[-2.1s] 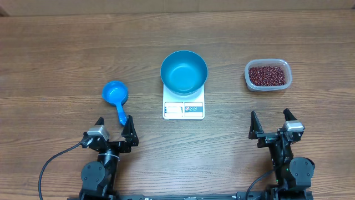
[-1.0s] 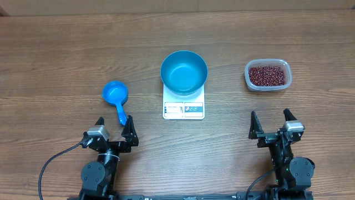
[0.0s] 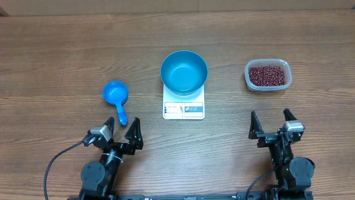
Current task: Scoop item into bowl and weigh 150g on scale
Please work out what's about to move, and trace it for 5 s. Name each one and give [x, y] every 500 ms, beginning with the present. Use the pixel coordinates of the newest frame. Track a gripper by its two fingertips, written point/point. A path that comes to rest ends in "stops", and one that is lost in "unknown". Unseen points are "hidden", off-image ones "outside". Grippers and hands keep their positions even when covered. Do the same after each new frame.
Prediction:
robot's left gripper: [114, 118]/[137, 119] [111, 126]/[137, 127] [87, 106]/[121, 103] [67, 94]/[108, 89] [67, 95]/[107, 89] [76, 104]/[114, 99] [90, 100]/[124, 92] [99, 112]/[128, 101] [102, 119]/[128, 108] [110, 118]/[133, 107] [115, 112]/[131, 104]

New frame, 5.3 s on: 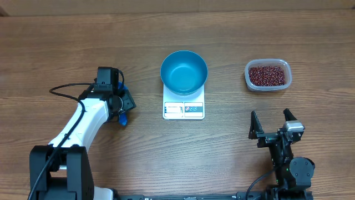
blue measuring scoop: [116, 100] [116, 100] [116, 100] [121, 82] [125, 65] [178, 73] [196, 79] [198, 79] [204, 76] [212, 69] [217, 65]
robot's left gripper: [116, 110]/[130, 103] [118, 111]/[129, 105] [120, 110]/[127, 106] [121, 110]/[124, 109] [130, 76]/[133, 74] [184, 80]/[188, 78] [200, 93]/[203, 91] [201, 92]/[205, 90] [209, 85]/[212, 83] [216, 79]/[219, 77] [223, 72]/[226, 70]
robot's right gripper: [255, 112]/[284, 110] [255, 112]/[284, 110] [255, 112]/[284, 110] [255, 112]/[284, 110] [255, 112]/[284, 110] [255, 112]/[284, 110] [252, 113]/[281, 109] [243, 118]/[244, 122] [235, 123]/[238, 123] [230, 98]/[241, 102] [225, 91]/[238, 92]

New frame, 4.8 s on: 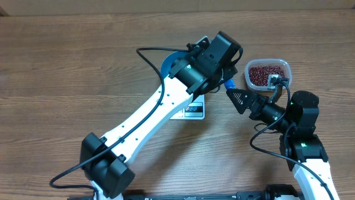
blue measuring scoop: [217, 66] [217, 64] [217, 65] [217, 65] [217, 65] [219, 65] [227, 66] [246, 67] [261, 67] [269, 68] [273, 69]
robot's left gripper: [223, 72]/[226, 70] [224, 73]/[227, 71] [223, 77]/[226, 74] [223, 77]/[225, 74] [223, 77]/[225, 75] [215, 75]/[241, 60] [170, 67]/[204, 61] [167, 81]/[189, 79] [176, 98]/[176, 98] [186, 107]/[186, 107] [191, 112]/[191, 112]
robot's right gripper: [228, 91]/[241, 94] [224, 86]/[234, 87] [226, 82]/[232, 84] [225, 80]/[228, 82] [226, 81]/[226, 82] [225, 82]/[225, 82] [237, 83]/[237, 83] [257, 89]/[257, 89] [265, 89]/[266, 89] [273, 84]/[273, 84] [276, 88]/[276, 88]

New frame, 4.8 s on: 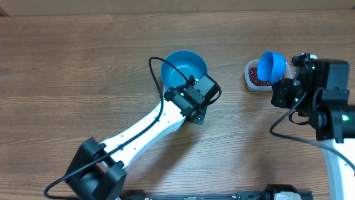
robot's left gripper: [189, 111]/[190, 112] [192, 109]/[192, 109] [189, 105]/[189, 105] [187, 108]/[187, 108] [187, 107]/[187, 107] [187, 108]/[187, 108] [188, 108]/[188, 108] [188, 103]/[188, 103] [189, 84]/[189, 84] [178, 78]/[178, 78] [174, 83]/[174, 83]

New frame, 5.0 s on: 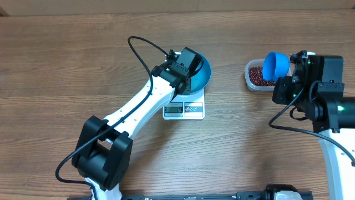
blue measuring scoop: [276, 68] [276, 68] [276, 69] [276, 70] [276, 70] [276, 71] [288, 67] [285, 68] [283, 72] [282, 70] [277, 73]
robot's left gripper: [174, 83]/[174, 83] [172, 84]/[172, 84] [180, 51]/[180, 51] [152, 73]/[153, 73] [158, 114]/[158, 114] [140, 116]/[171, 123] stops
robot's right gripper: [279, 86]/[279, 86] [279, 86]/[279, 86] [279, 86]/[279, 86] [279, 88]/[279, 88] [279, 88]/[279, 88] [279, 89]/[279, 89] [288, 89]/[288, 89] [288, 69]/[288, 69] [284, 71]/[284, 71] [281, 69]/[281, 69] [276, 74]/[276, 74]

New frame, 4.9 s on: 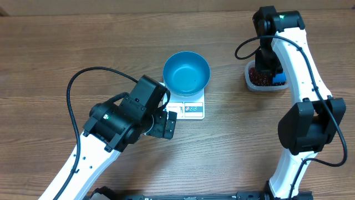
blue measuring scoop: [277, 73] [276, 73] [273, 75] [267, 76] [266, 76] stops
robot's right gripper: [276, 74]/[276, 74] [275, 74]/[275, 74] [268, 82]/[268, 82] [264, 84]/[264, 84] [263, 85]/[264, 85] [264, 85]/[264, 85] [259, 83]/[260, 83] [257, 84]/[257, 84] [260, 83]/[260, 83] [265, 81]/[265, 81] [261, 84]/[261, 84]

